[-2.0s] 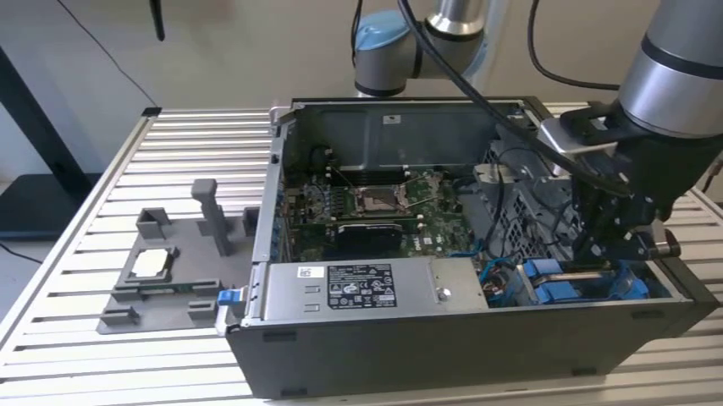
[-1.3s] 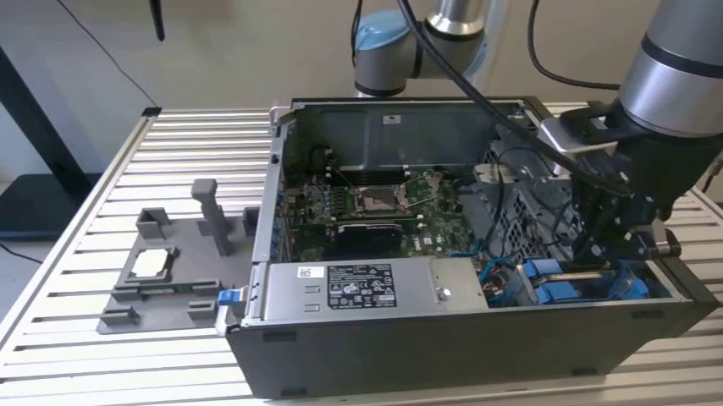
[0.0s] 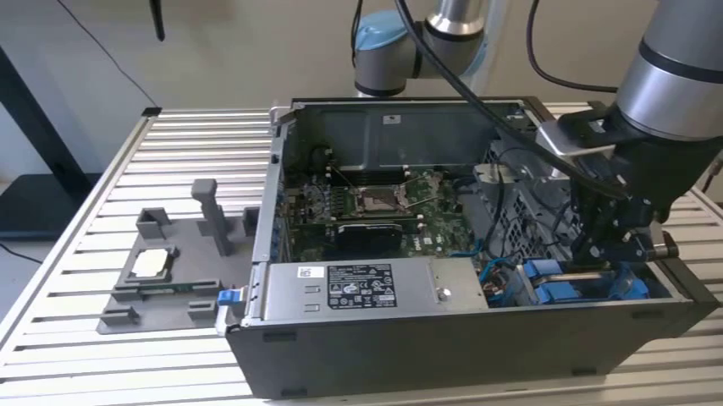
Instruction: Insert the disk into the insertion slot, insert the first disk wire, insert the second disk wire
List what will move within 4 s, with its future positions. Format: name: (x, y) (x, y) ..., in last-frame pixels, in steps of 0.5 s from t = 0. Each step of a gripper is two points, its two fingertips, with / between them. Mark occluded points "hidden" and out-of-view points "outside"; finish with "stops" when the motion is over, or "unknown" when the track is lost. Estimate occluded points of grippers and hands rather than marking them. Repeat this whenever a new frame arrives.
gripper: (581, 252)/(584, 256) (581, 252)/(584, 256) (581, 251)/(584, 257) (579, 249)/(586, 259) (579, 249)/(586, 259) (580, 248)/(586, 258) (582, 245)/(588, 255) (584, 241)/(591, 251) (588, 235)/(595, 245)

